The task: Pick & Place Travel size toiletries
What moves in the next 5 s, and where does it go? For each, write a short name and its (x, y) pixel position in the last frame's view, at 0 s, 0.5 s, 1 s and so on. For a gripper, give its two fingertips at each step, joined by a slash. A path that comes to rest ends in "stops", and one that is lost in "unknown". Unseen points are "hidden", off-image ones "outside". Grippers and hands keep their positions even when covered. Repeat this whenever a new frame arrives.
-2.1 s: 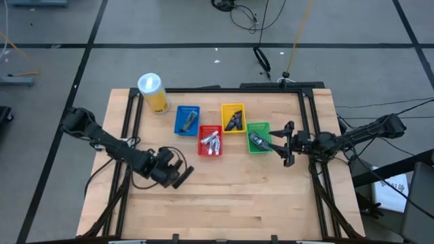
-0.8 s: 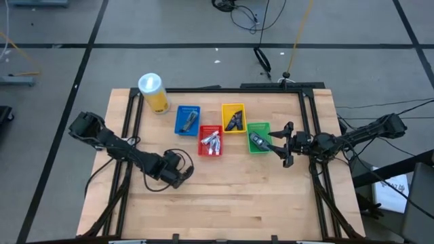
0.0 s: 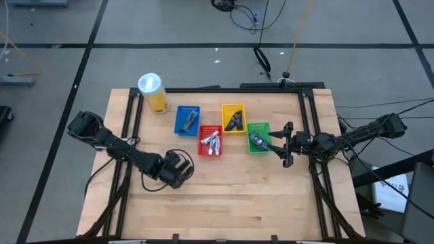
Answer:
black remote control: (183, 178) (193, 189) (193, 189) (193, 189) (207, 192) (211, 193) stops
black toiletry tube: (182, 167) (192, 180) (192, 180) (191, 181) (205, 179) (211, 180) stops
robot's left gripper: (173, 171)/(173, 171) (194, 183)/(194, 183) (194, 182)/(194, 182) (179, 183)/(179, 183) (189, 187)/(189, 187) (197, 186)/(197, 187) (200, 178)/(200, 178) (201, 171)/(201, 171) (203, 167)/(203, 167) (204, 171)/(204, 171) (204, 173)/(204, 173)
robot's right gripper: (266, 146)/(267, 136) (266, 146)/(267, 136) (257, 155)/(258, 144) (218, 177)/(217, 167) (205, 188)/(204, 180) (212, 188)/(210, 177) (220, 194)/(218, 182) (220, 197)/(218, 185) (220, 192)/(218, 181) stops

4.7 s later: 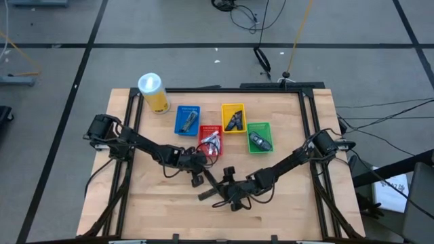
robot's right gripper: (220, 189)/(218, 180) (220, 190)/(218, 181) (219, 188)/(218, 182) (219, 187)/(218, 185) (217, 188)/(217, 188) (217, 187)/(217, 187) (216, 183)/(216, 183) (215, 183)/(215, 182) (213, 178)/(212, 168) (213, 179)/(213, 178) (220, 183)/(217, 173)

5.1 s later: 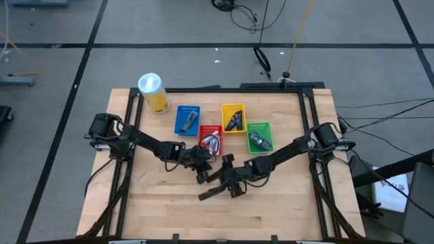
black remote control: (212, 193) (212, 193) (212, 193) (212, 194) (214, 199) (214, 199) (214, 199) (214, 200) (216, 204) (220, 209) (225, 215)
black toiletry tube: (216, 176) (221, 172) (221, 173) (220, 175) (219, 185) (217, 182) (222, 181) (222, 182) (222, 182) hidden hidden
robot's left gripper: (213, 168)/(213, 168) (217, 176)/(217, 176) (215, 193)/(215, 193) (213, 192)/(213, 192) (209, 177)/(211, 182) (210, 177)/(213, 187) (213, 182)/(216, 189) (217, 187)/(219, 194) (218, 188)/(219, 195) (221, 190)/(220, 197) (227, 183)/(227, 190)
robot's right gripper: (220, 181)/(218, 170) (220, 174)/(219, 164) (221, 173)/(220, 163) (223, 178)/(223, 177) (222, 188)/(221, 184) (220, 187)/(217, 175) (219, 183)/(216, 171) (219, 183)/(216, 172) (219, 183)/(216, 171) (218, 179)/(215, 167) (225, 181)/(223, 169)

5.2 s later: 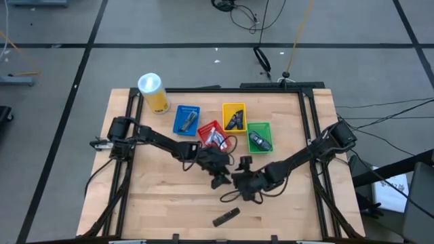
black toiletry tube: hidden hidden hidden hidden hidden (237, 180) (236, 180) (233, 184) stops
robot's left gripper: (231, 175)/(232, 183) (239, 165)/(240, 174) (235, 172)/(235, 181) (227, 164)/(228, 174) (229, 169)/(230, 179) (238, 175)/(239, 185) (232, 176)/(234, 185) (233, 179)/(234, 189) (229, 179)/(231, 188) (228, 181)/(230, 190) (229, 182)/(231, 191)
robot's right gripper: (234, 182)/(233, 170) (243, 183)/(244, 171) (242, 186)/(243, 175) (234, 186)/(234, 175) (231, 189)/(230, 177) (252, 182)/(252, 173) (253, 185)/(253, 176) (244, 190)/(244, 181) (233, 196)/(231, 187) (233, 192)/(231, 180) (237, 193)/(234, 181)

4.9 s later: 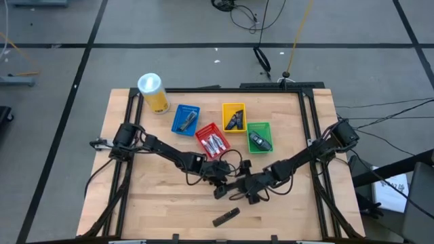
robot's left gripper: (228, 181)/(230, 190) (229, 183)/(231, 192) (227, 183)/(229, 192) (227, 181)/(229, 190) (227, 181)/(228, 190) (227, 186)/(228, 195) (233, 191)/(233, 199) (227, 188)/(228, 196) (222, 176)/(224, 185) (221, 182)/(223, 191) (227, 187)/(228, 196)
robot's right gripper: (236, 191)/(234, 178) (228, 203)/(224, 191) (238, 189)/(236, 177) (241, 187)/(238, 176) (236, 189)/(236, 178) (238, 184)/(238, 173) (236, 182)/(236, 171) stops

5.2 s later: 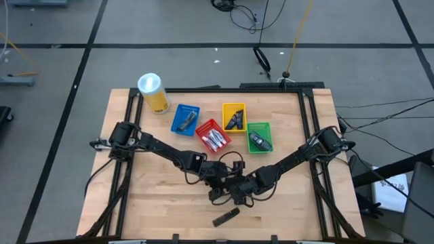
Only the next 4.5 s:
robot's left gripper: (223, 184)/(225, 193) (223, 186)/(225, 195) (226, 189)/(227, 198) (228, 193)/(228, 202) (221, 194)/(223, 203) (211, 187)/(217, 196) (218, 179)/(225, 186) (229, 187)/(233, 195) (225, 188)/(229, 196) (225, 186)/(228, 195)
robot's right gripper: (236, 181)/(235, 170) (236, 181)/(235, 170) (236, 182)/(235, 171) (236, 180)/(235, 169) (235, 183)/(233, 172) (226, 189)/(222, 179) (227, 188)/(223, 178) (227, 188)/(224, 178) (231, 186)/(227, 177) (234, 184)/(232, 173)

